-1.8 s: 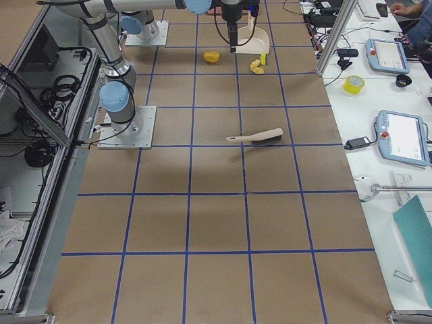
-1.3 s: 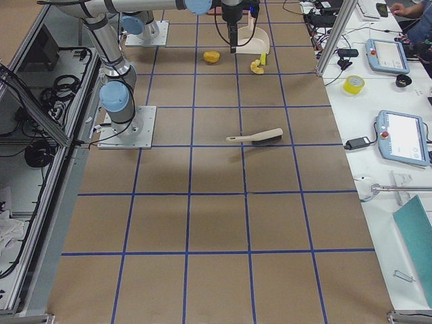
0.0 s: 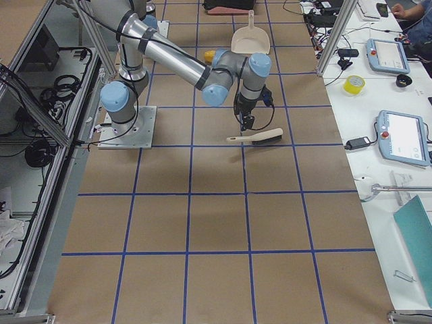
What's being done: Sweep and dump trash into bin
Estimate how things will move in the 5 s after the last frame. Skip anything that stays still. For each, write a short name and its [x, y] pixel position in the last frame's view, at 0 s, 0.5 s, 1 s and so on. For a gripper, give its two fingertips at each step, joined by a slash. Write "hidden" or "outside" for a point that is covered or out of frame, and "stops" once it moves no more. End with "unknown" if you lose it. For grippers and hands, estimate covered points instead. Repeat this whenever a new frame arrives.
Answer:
beige hand brush: [257, 137] [257, 136] [257, 136] [257, 125] [257, 102] [254, 86] [250, 72] [250, 60] [250, 48] [246, 44] [231, 51]
beige dustpan: [250, 38] [250, 38] [250, 38] [251, 38] [251, 38] [252, 38] [254, 38] [253, 39] [252, 39] [246, 38] [236, 38]
curved yellow croissant piece: hidden hidden hidden [257, 67] [257, 67] [256, 66] [255, 65] hidden hidden hidden [238, 41]
yellow sponge piece: hidden hidden hidden [263, 59] [263, 59] [263, 59] [263, 59] hidden hidden hidden [244, 39]
robot's left gripper: outside [256, 0]/[243, 4] [261, 9]/[247, 11] [260, 18]/[246, 19] [258, 21]/[245, 22] [254, 24]/[248, 24] [253, 24]/[249, 24] [253, 25]/[249, 25] [253, 25]/[249, 25] [250, 24]/[245, 24] [239, 23]/[234, 23]
robot's right gripper: [236, 116]/[243, 131] [232, 131]/[238, 145] [231, 138]/[234, 144] [233, 133]/[234, 137] [232, 99]/[233, 103] [232, 78]/[232, 81] [227, 68]/[227, 71] [227, 55]/[227, 57] [228, 41]/[228, 44] [227, 37]/[226, 40] [211, 42]/[210, 44]

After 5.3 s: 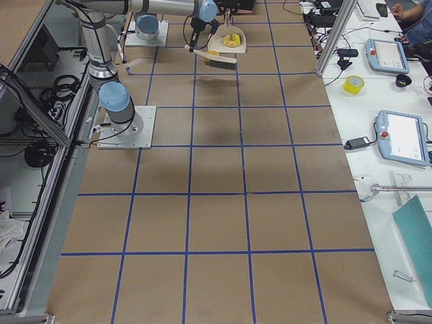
beige hand brush: [214, 59] [208, 57] [202, 55] [205, 52] [212, 49] [219, 47] [231, 54] [244, 83] [258, 112] [263, 128] [262, 136]
round yellow-orange lump: [212, 57] [212, 55] [213, 54] [214, 49] [216, 43] [218, 38] [221, 35] hidden hidden hidden hidden
curved yellow croissant piece: [230, 43] [227, 42] [223, 42] [224, 41] [225, 40] [228, 38] [230, 33] hidden hidden hidden hidden
yellow sponge piece: [236, 39] [232, 39] [228, 39] [228, 38] [229, 36] [230, 34] [232, 29] hidden hidden hidden hidden
robot's left gripper: [230, 22]/[225, 22] [221, 22]/[217, 22] [221, 22]/[216, 22] [222, 22]/[217, 22] [222, 21]/[217, 21] [222, 20]/[217, 20] [223, 14]/[218, 15] outside outside outside outside
robot's right gripper: [191, 50]/[190, 52] [170, 47]/[168, 50] [173, 44]/[172, 47] [189, 35]/[188, 38] [193, 33]/[192, 36] [195, 39]/[194, 41] [210, 46]/[209, 49] [229, 75]/[229, 78] [237, 108]/[237, 113] [237, 127]/[238, 132] [236, 131]/[236, 136]

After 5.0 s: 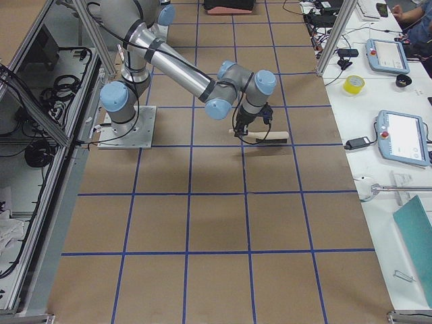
beige dustpan: hidden hidden hidden hidden hidden hidden [249, 8] [252, 21] [255, 32] [255, 35] [257, 38]
robot's left gripper: outside outside outside outside outside outside outside [258, 8]/[253, 9] [258, 17]/[253, 17] [258, 19]/[253, 19] [258, 22]/[253, 22]
robot's right gripper: [236, 131]/[236, 136] [235, 134]/[235, 138] [237, 134]/[237, 140] [238, 126]/[239, 142] [237, 106]/[239, 122] [231, 73]/[231, 88] [228, 58]/[227, 72] [229, 46]/[226, 61] [227, 40]/[225, 53] stops

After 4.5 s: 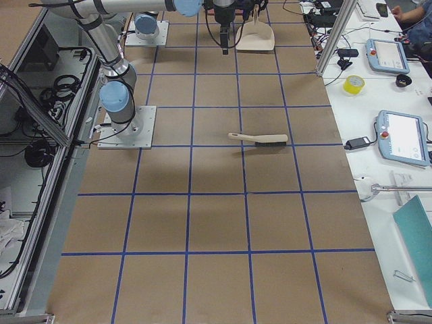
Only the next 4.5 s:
robot's left gripper: [258, 19]/[253, 19] [258, 22]/[253, 22] [258, 24]/[253, 24] [260, 22]/[249, 22] [262, 13]/[248, 15] [252, 0]/[239, 3] outside outside outside outside

